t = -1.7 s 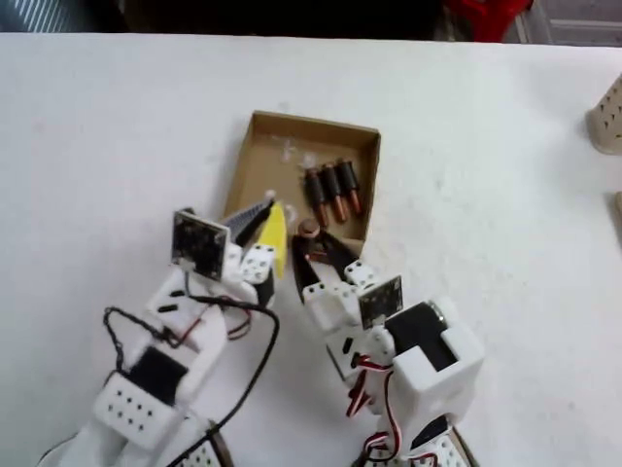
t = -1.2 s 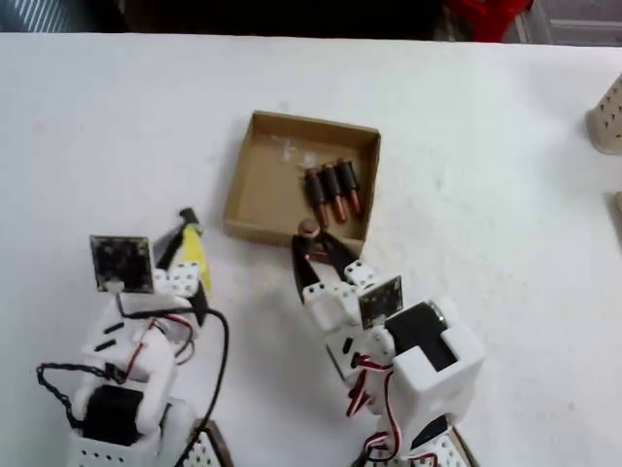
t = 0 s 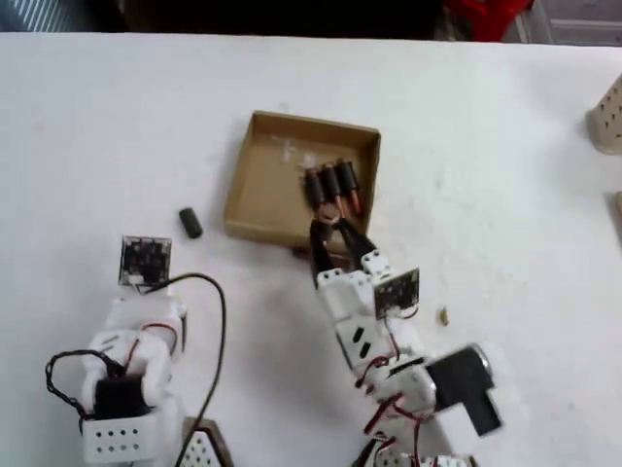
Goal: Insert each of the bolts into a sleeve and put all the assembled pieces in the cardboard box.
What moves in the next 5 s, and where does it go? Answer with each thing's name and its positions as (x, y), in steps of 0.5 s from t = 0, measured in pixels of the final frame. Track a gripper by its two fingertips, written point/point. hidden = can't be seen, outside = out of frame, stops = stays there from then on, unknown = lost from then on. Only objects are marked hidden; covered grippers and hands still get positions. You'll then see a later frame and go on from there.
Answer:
bolt with black sleeve: (328, 220) (351, 185) (352, 151) hidden hidden hidden hidden (302, 198) stops
left gripper: (150, 295)/(157, 295) (150, 295)/(157, 295) (150, 295)/(157, 295) (150, 295)/(157, 295) (150, 295)/(157, 295) (142, 296)/(150, 296) (114, 304)/(122, 303) (94, 316)/(101, 313) stops
right gripper: (315, 222)/(340, 219) (339, 186)/(362, 182) (341, 154)/(363, 150) (319, 158)/(338, 153) (297, 180)/(315, 174) (287, 186)/(308, 179) (254, 185)/(276, 174) (205, 204)/(226, 190) (185, 221)/(206, 208) (182, 226)/(202, 215) (211, 233)/(230, 222)

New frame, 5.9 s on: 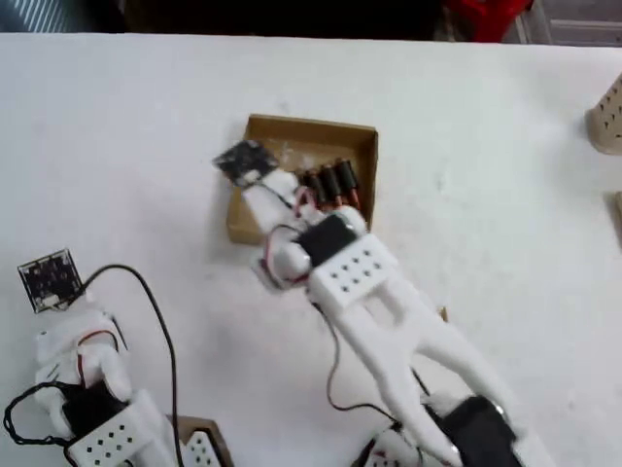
left gripper: (89, 318)/(96, 315) (89, 318)/(96, 315) (91, 317)/(98, 314) (111, 309)/(118, 307) (146, 293)/(155, 293) (189, 278)/(205, 294) (259, 279)/(268, 319) (309, 267)/(310, 311) (331, 248)/(333, 288) (334, 247)/(336, 285) (336, 247)/(339, 287)
right gripper: (278, 248)/(294, 236) (391, 265)/(409, 261) (462, 292)/(481, 293) (478, 316)/(497, 320) (477, 323)/(496, 327) stops

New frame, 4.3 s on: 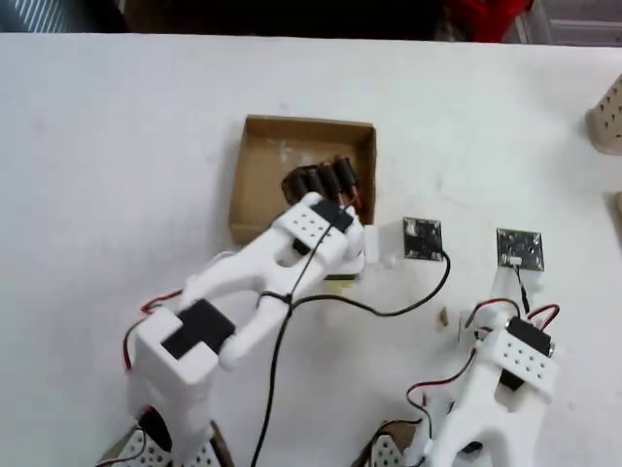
copper-coloured bolt: hidden hidden hidden hidden hidden hidden hidden hidden (277, 264) (262, 273) (262, 273)
left gripper: (333, 247)/(335, 283) (335, 248)/(338, 287) (336, 245)/(340, 285) (336, 241)/(341, 279) (336, 244)/(339, 263) (353, 255)/(362, 278) (303, 242)/(317, 271) (282, 243)/(300, 271) (274, 250)/(294, 280) (267, 255)/(284, 280) (266, 257)/(281, 280)

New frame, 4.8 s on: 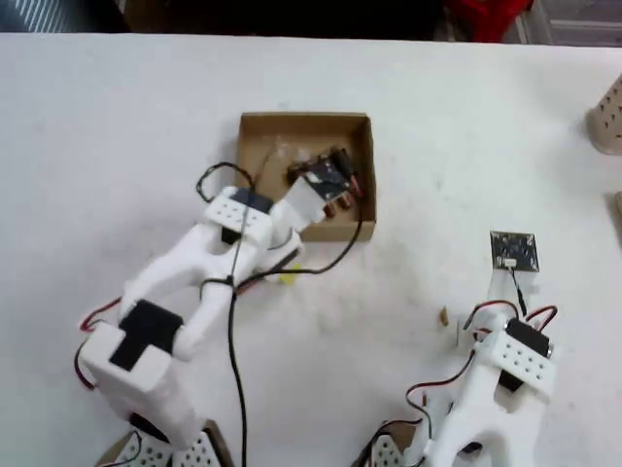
black sleeve: hidden hidden hidden hidden hidden hidden hidden hidden hidden (349, 278) (330, 247)
left gripper: (271, 257)/(288, 282) (257, 258)/(270, 276) (244, 259)/(252, 270) (222, 259)/(231, 267) (199, 259)/(208, 266) (181, 259)/(191, 265) stops
right gripper: (472, 326)/(491, 329) (472, 326)/(491, 329) (472, 326)/(491, 329) (442, 326)/(460, 325) (404, 325)/(421, 319) (375, 326)/(391, 316) (376, 329)/(393, 319) (378, 333)/(394, 322) (368, 320)/(385, 310) (341, 282)/(360, 274) (320, 251)/(341, 242)

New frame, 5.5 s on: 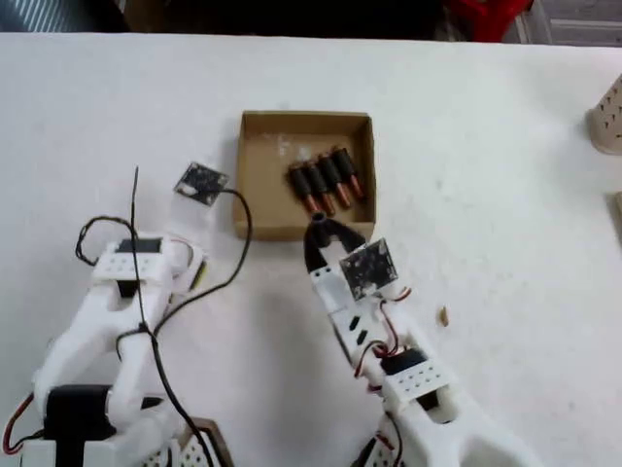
black sleeve: (321, 229) (325, 200) (347, 189) (316, 205) (286, 242) (275, 262) stops
copper-coloured bolt: hidden hidden hidden hidden hidden hidden hidden hidden (198, 185) (238, 200) (259, 199)
left gripper: (181, 259)/(191, 265) (181, 259)/(191, 265) (181, 259)/(191, 265) (181, 259)/(191, 265) (181, 259)/(191, 265) (186, 245)/(196, 250) (194, 223)/(206, 227) (202, 200)/(216, 203) (195, 184)/(211, 181) (234, 196)/(251, 194) (255, 195)/(272, 195)
right gripper: (310, 228)/(331, 222) (312, 202)/(337, 195) (333, 191)/(362, 185) (304, 205)/(330, 199) (276, 244)/(297, 234) (265, 265)/(284, 253) stops

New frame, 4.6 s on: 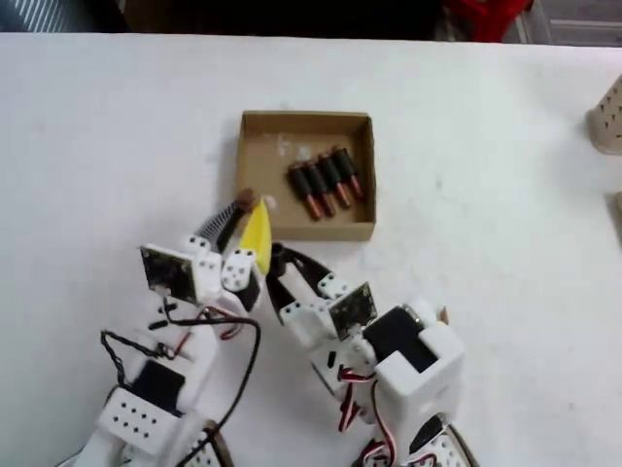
copper-coloured bolt: (248, 203) (262, 198) (275, 192) (280, 192) (273, 197) (269, 198) (270, 203) (273, 218) (274, 237) (277, 248) (279, 248)
left gripper: (244, 199)/(261, 198) (258, 194)/(275, 194) (271, 188)/(289, 190) (276, 188)/(294, 191) (269, 193)/(287, 195) (265, 194)/(282, 195) (267, 198)/(284, 201) (270, 213)/(287, 217) (269, 232)/(287, 236) (268, 242)/(312, 256) (258, 233)/(290, 241)

